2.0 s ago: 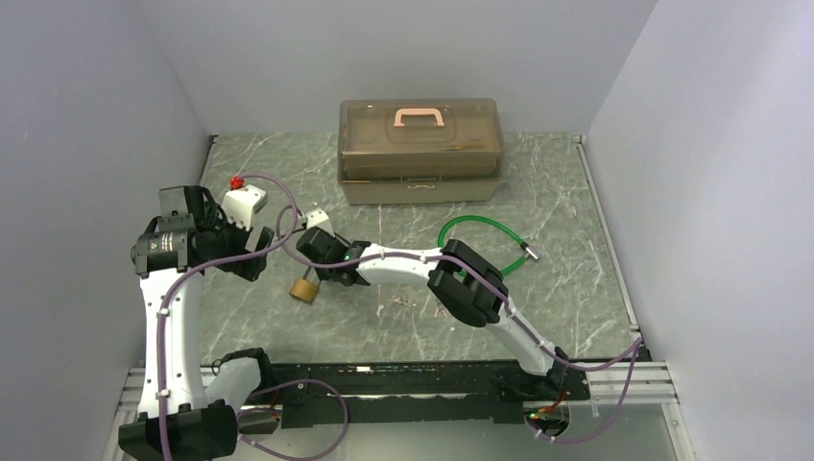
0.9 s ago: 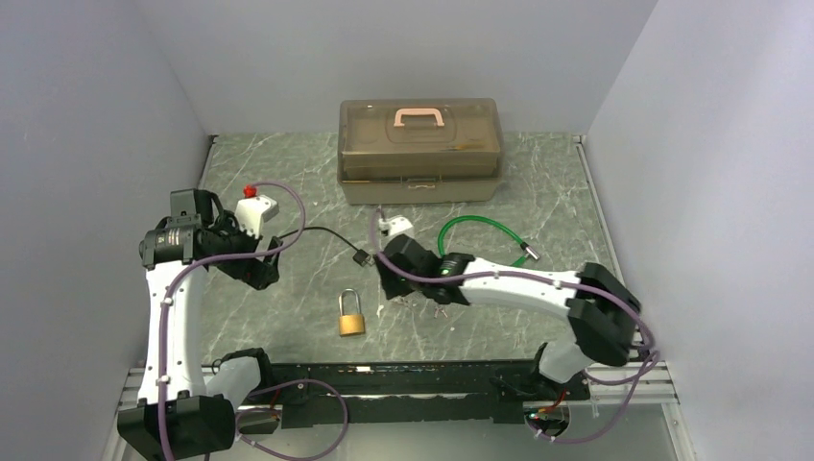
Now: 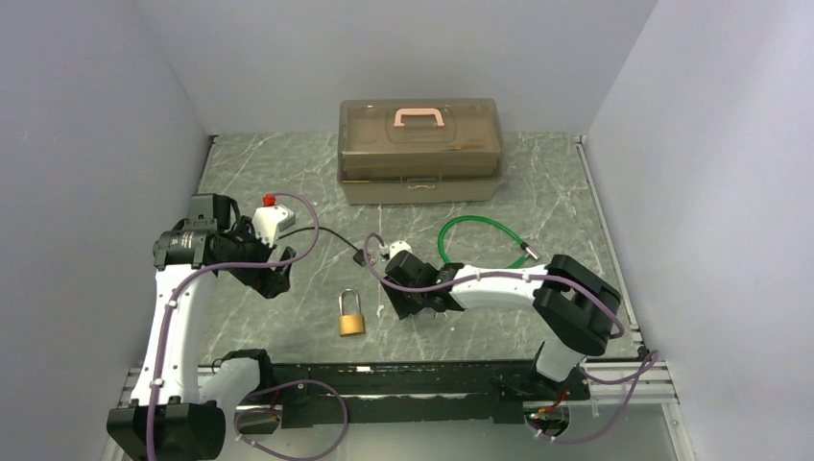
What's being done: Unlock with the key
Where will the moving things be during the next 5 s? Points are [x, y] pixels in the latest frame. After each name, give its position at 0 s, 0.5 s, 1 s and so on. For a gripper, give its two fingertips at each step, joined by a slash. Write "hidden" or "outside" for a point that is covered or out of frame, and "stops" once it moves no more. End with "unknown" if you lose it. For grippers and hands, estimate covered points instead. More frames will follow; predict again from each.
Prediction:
small silver keys on a ring: hidden [389, 306] [385, 297] [378, 292] [377, 300] [378, 305] [367, 289] [353, 284] [345, 292] stops
robot's left gripper: [260, 266]/[288, 287] [261, 266]/[289, 288] [282, 268]/[305, 292] [333, 262]/[346, 283] [347, 267]/[352, 282] [350, 277]/[350, 277] [347, 277]/[347, 277] [338, 287]/[338, 287] [335, 292]/[335, 292] stops
robot's right gripper: [397, 308]/[412, 299] [400, 300]/[400, 300] [395, 292]/[396, 292] [373, 285]/[374, 284] [367, 274]/[367, 274] [363, 270]/[363, 269] [358, 279]/[363, 274] [369, 264]/[376, 252] [347, 294]/[350, 282] [342, 295]/[342, 293] [343, 295]/[343, 295]

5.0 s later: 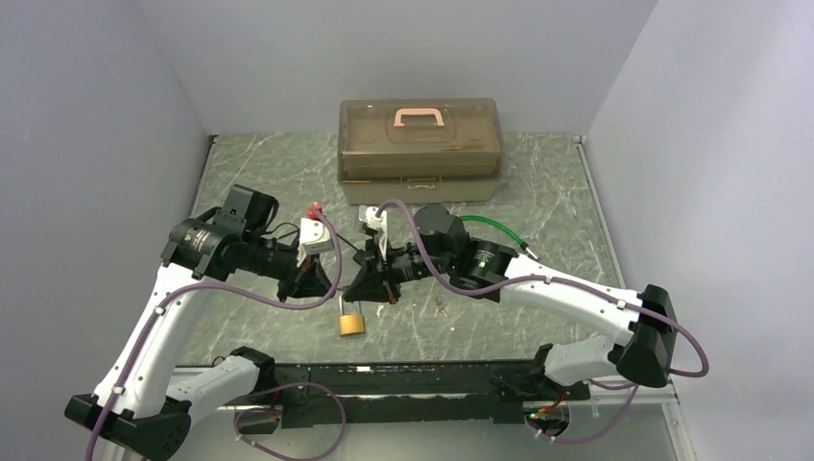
small silver keys on a ring: [342, 297] [342, 294] [344, 295] [347, 296] [347, 296] [347, 297] [347, 297] [383, 297] [407, 301] [422, 295] [425, 293]
robot's left gripper: [334, 294]/[334, 294] [334, 291]/[334, 291] [334, 289]/[334, 289] [332, 296]/[332, 296] [332, 295]/[332, 295] [332, 294]/[332, 294] [333, 288]/[333, 296] [328, 275]/[323, 317] [352, 314]/[320, 336] [365, 308]/[332, 322] [367, 308]/[337, 326]
robot's right gripper: [344, 297]/[344, 296] [341, 302]/[342, 289] [348, 298]/[350, 279] [348, 281]/[352, 256] [342, 291]/[341, 275] [336, 291]/[336, 289] [338, 288]/[338, 287] [380, 293]/[380, 293] [403, 292]/[403, 291] [418, 283]/[419, 283] [420, 280]/[420, 280]

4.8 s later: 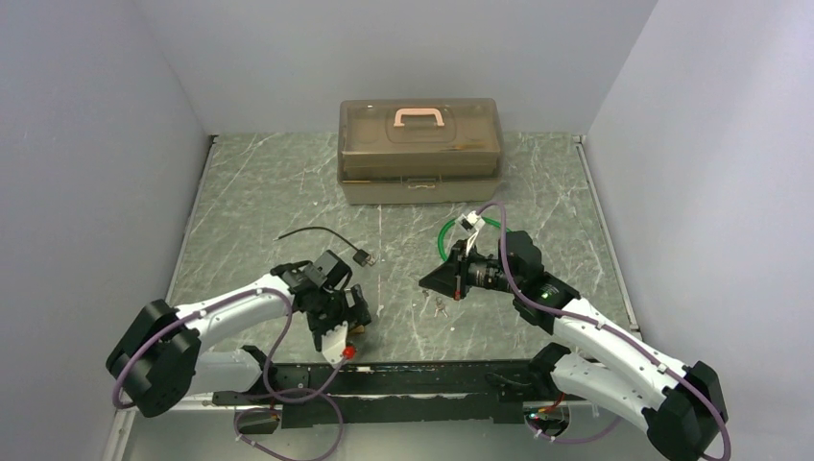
brass padlock: [354, 317] hidden hidden hidden hidden hidden [362, 315] [362, 315] [361, 312] [357, 303] [357, 291]
robot's left gripper: [365, 307]/[337, 324] [370, 315]/[349, 330] [369, 317]/[348, 344] [349, 293]/[344, 323] [346, 306]/[342, 327] [348, 311]/[344, 328] [349, 321]/[345, 336] [350, 329]/[348, 333] [346, 325]/[346, 325] [351, 314]/[351, 314] [350, 300]/[343, 335]

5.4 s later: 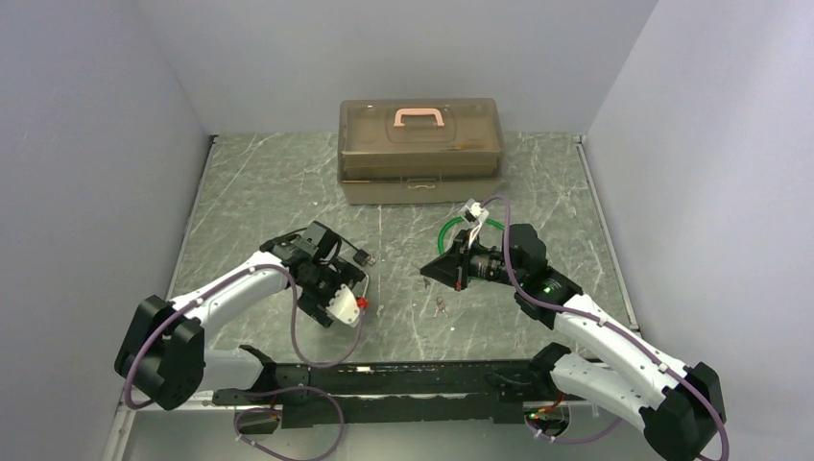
brass padlock: [357, 292] [357, 297] [364, 303] hidden [364, 294] [380, 285] [383, 286] [383, 287] hidden hidden [368, 299]
robot's left gripper: [347, 279]/[326, 309] [369, 282]/[342, 298] [378, 297]/[348, 311] [373, 300]/[345, 318] [365, 305]/[358, 309] [357, 306]/[357, 306] [381, 274]/[357, 302] [387, 276]/[361, 298] [392, 293]/[372, 307] [371, 316]/[356, 334] [362, 314]/[353, 335]

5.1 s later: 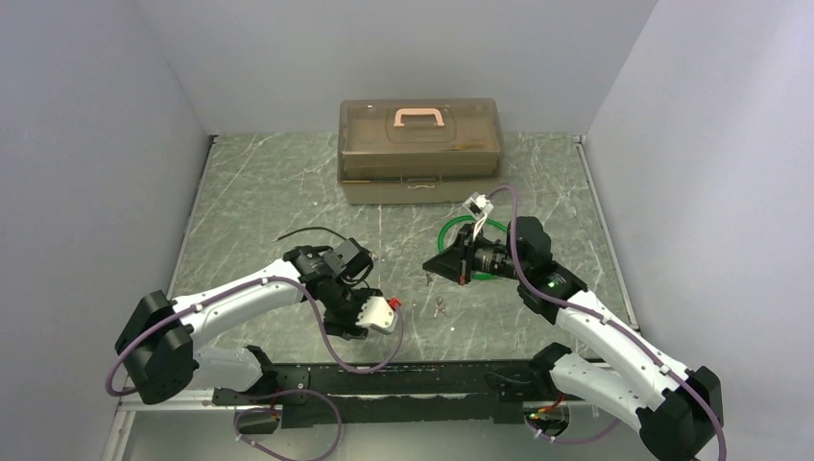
brass padlock: [368, 299] [366, 299] [367, 305] [362, 321] [355, 333] [354, 334] [354, 334] [357, 336] [357, 336] hidden hidden
robot's left gripper: [358, 317]/[349, 339] [357, 321]/[347, 343] [358, 325]/[349, 345] [368, 328]/[357, 348] [371, 333]/[360, 352] [373, 317]/[359, 352] [344, 317]/[334, 347] [348, 317]/[340, 341] [354, 320]/[348, 341] [351, 330]/[344, 348] [349, 340]/[349, 340]

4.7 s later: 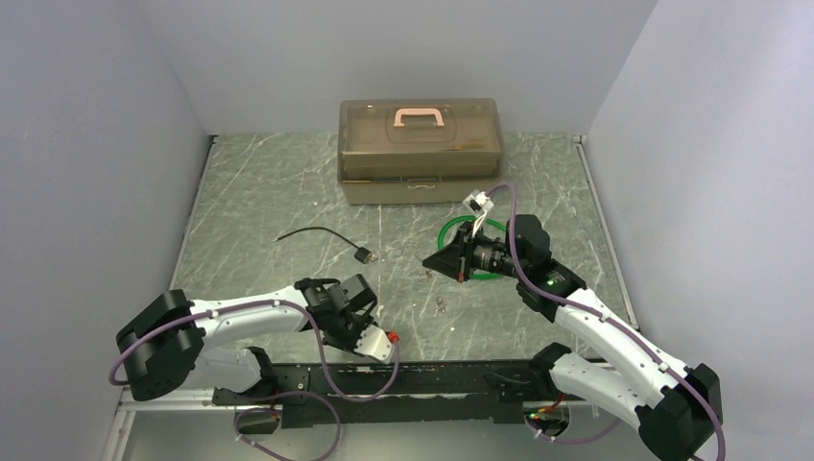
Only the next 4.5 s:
brass padlock: hidden hidden [343, 321] [318, 373] [312, 385] stops
small silver keys on a ring: [429, 271] [427, 267] [411, 282] [411, 298] [409, 302] [397, 308] [388, 315] stops
robot's left gripper: [350, 335]/[346, 345] [347, 339]/[347, 339] [342, 317]/[342, 317] [341, 325]/[341, 325] [333, 325]/[324, 347] [326, 325]/[320, 345] [318, 286]/[319, 307] [308, 274]/[312, 298] [282, 261]/[293, 288] [283, 265]/[294, 294]
robot's right gripper: [424, 260]/[424, 260] [424, 256]/[424, 256] [409, 270]/[409, 270] [406, 293]/[406, 293] [408, 291]/[409, 291] [397, 298]/[397, 298] [377, 308]/[378, 308] [364, 299]/[378, 281] [339, 375]/[345, 345] [309, 382]/[311, 353]

